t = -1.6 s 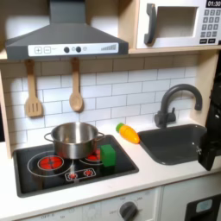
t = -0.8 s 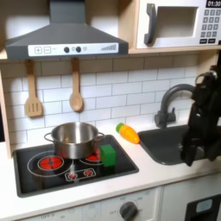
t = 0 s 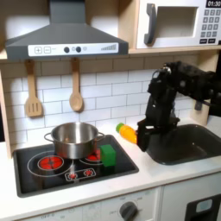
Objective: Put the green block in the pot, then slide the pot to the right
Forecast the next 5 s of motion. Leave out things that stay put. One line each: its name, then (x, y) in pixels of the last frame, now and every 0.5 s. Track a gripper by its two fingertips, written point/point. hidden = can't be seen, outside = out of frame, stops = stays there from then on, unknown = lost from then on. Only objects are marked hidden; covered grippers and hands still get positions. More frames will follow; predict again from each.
green block: (108, 155) (108, 155) (108, 155) (108, 155) (108, 155) (108, 155) (108, 155) (108, 155) (110, 155) (112, 154) (112, 146)
gripper: (140, 149)/(159, 145) (122, 142)/(140, 139) (109, 139)/(126, 137) (100, 144)/(117, 142) (98, 150)/(114, 147) (96, 156)/(113, 154) (95, 160)/(112, 157) (96, 160)/(112, 157) (100, 159)/(109, 157) (101, 159)/(109, 158) (103, 146)/(111, 144)

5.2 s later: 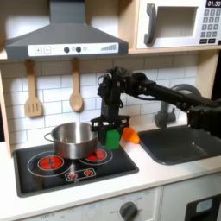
green block: (112, 138) (103, 125) (95, 119) (89, 124) (82, 128) (81, 127) (72, 139) (68, 146) (68, 146) (74, 146) (84, 147)
steel pot: (75, 140) (75, 140) (75, 140) (75, 140) (75, 140) (75, 140) (75, 140) (75, 140) (75, 140) (82, 141) (92, 142)
gripper: (102, 141)/(111, 139) (93, 123)/(102, 122) (84, 117)/(92, 116) (74, 121)/(83, 120) (71, 128)/(79, 127) (70, 126)/(79, 125) (66, 125)/(83, 124) (67, 126)/(84, 125) (68, 136)/(85, 135) (76, 140)/(93, 139) (89, 138)/(106, 136)

